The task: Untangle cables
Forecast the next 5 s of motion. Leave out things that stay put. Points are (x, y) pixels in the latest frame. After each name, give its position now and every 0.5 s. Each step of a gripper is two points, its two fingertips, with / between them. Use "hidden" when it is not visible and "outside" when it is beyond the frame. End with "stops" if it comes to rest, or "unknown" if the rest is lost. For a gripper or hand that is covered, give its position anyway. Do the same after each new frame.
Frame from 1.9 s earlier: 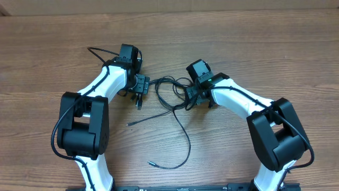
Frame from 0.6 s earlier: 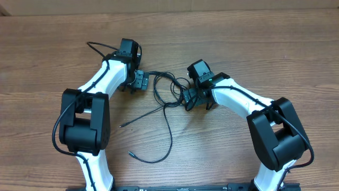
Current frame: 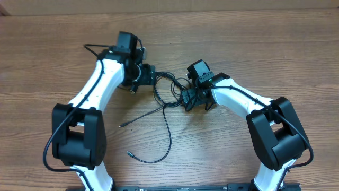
tangled black cables: (163, 104) (163, 104) (164, 105) (165, 106) (171, 105) (172, 103) (173, 103) (174, 102) (172, 103) (166, 104) (161, 104)
robot's left gripper: (140, 82)/(157, 80) (151, 88)/(167, 87) (156, 84)/(164, 84) (162, 85)/(164, 85) (171, 83)/(171, 83) (176, 80)/(176, 80) (179, 80)/(179, 80) (180, 80)/(180, 80) (180, 80)/(180, 80) (176, 78)/(176, 78) (170, 78)/(170, 78)
robot's right gripper: (187, 101)/(208, 94) (187, 102)/(208, 94) (190, 104)/(204, 99) (176, 94)/(196, 87) (187, 83)/(200, 81) (188, 82)/(196, 81) (189, 80)/(197, 78) (191, 82)/(197, 81) (191, 84)/(193, 84) (186, 92)/(186, 92) (176, 104)/(176, 104)

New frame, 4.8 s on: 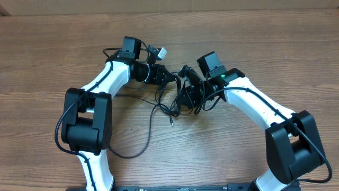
tangled black cables: (160, 104) (161, 103) (161, 102) (162, 102) (162, 102) (162, 102) (161, 101) (161, 100) (162, 96) (164, 94) (166, 95)
robot's left gripper: (174, 78)/(174, 78) (166, 79)/(166, 79) (164, 79)/(164, 79) (164, 79)/(164, 79) (164, 79)/(164, 79) (165, 79)/(165, 79) (165, 79)/(165, 79) (161, 76)/(161, 76) (160, 76)/(161, 76) stops
robot's right gripper: (178, 102)/(178, 102) (178, 99)/(178, 99) (175, 100)/(181, 95) (177, 86)/(191, 81) (178, 82)/(193, 78) (175, 87)/(182, 85) (178, 90)/(178, 90) (174, 89)/(174, 89) (180, 80)/(180, 80) (185, 70)/(185, 70) (200, 83)/(200, 83)

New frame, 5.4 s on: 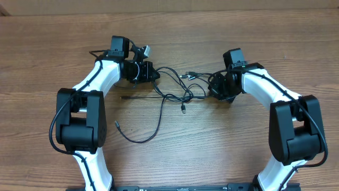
tangled black cables: (169, 97) (168, 95) (167, 95) (166, 95) (167, 95) (169, 95) (165, 92) (168, 91) (173, 90) (181, 87) (185, 86)
robot's left gripper: (158, 75)/(159, 75) (161, 73)/(161, 73) (155, 69)/(155, 69) (156, 69)/(156, 69) (159, 70)/(159, 70) (163, 72)/(164, 72) (167, 73)/(167, 73) (163, 72)/(163, 72) (178, 77)/(178, 77) (182, 79)/(182, 79) (171, 79)/(172, 79)
robot's right gripper: (212, 95)/(212, 95) (210, 101)/(211, 102) (212, 98)/(218, 103) (205, 91)/(215, 95) (199, 81)/(208, 87) (188, 86)/(193, 92) (174, 77)/(174, 77) (191, 72)/(191, 72) (193, 74)/(193, 74) (181, 56)/(181, 56) (208, 70)/(208, 70)

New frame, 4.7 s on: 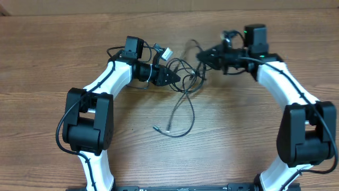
tangled black cables: (184, 85) (185, 86) (185, 87) (185, 88) (185, 88) (184, 88) (184, 88) (185, 90) (176, 89) (173, 91) (173, 92)
robot's left gripper: (180, 79)/(180, 79) (165, 80)/(166, 80) (143, 75)/(144, 75) (161, 75)/(169, 76) (176, 84)/(181, 82) (189, 88)/(206, 86) (189, 78)/(206, 74) (199, 86)/(199, 86) (179, 90)/(179, 91) (165, 86)/(165, 86) (168, 90)/(168, 90)
robot's right gripper: (199, 58)/(199, 58) (216, 78)/(216, 78) (230, 89)/(230, 89) (220, 89)/(220, 89) (213, 88)/(213, 88) (215, 89)/(215, 89) (215, 89)/(215, 89) (211, 85)/(211, 85) (212, 78)/(212, 78) (223, 92)/(223, 92) (206, 92)/(218, 99)

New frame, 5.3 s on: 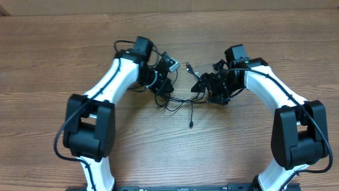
tangled black cables: (174, 92) (165, 89) (165, 89) (166, 90) (169, 92) (172, 93) (173, 94) stops
robot's left gripper: (172, 89)/(172, 90) (162, 82)/(163, 82) (164, 81)/(164, 82) (164, 82)/(164, 82) (165, 83)/(165, 83) (174, 89)/(174, 89) (181, 92)/(181, 92) stops
robot's right gripper: (193, 91)/(207, 100) (177, 88)/(191, 97) (170, 95)/(180, 98) (171, 87)/(182, 87) (175, 84)/(192, 83) (174, 82)/(182, 79) (169, 85)/(173, 82) (168, 89)/(171, 87) (164, 91)/(167, 90) (163, 91)/(163, 91) (166, 89)/(166, 89)

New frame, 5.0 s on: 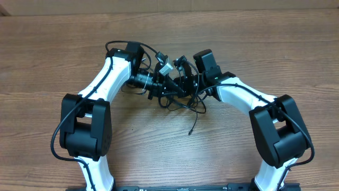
tangled black cables: (175, 94) (174, 91) (175, 88) (177, 86) (177, 86) (174, 87) (175, 92) (175, 93) (179, 93) stops
robot's left gripper: (182, 91)/(182, 91) (171, 80)/(172, 80) (163, 80)/(163, 80) (164, 80)/(164, 80) (158, 78)/(158, 78) (145, 79)/(145, 79) (146, 78)/(146, 78) (157, 78)/(157, 78) (163, 80)/(163, 80) stops
robot's right gripper: (166, 89)/(166, 89) (173, 88)/(173, 88) (185, 86)/(185, 86) (207, 98)/(207, 98) (221, 98)/(221, 98) (230, 100)/(230, 100) (236, 101)/(237, 101) (202, 87)/(216, 90) (175, 85)/(190, 84) (172, 81)/(179, 79) (172, 81)/(178, 79)

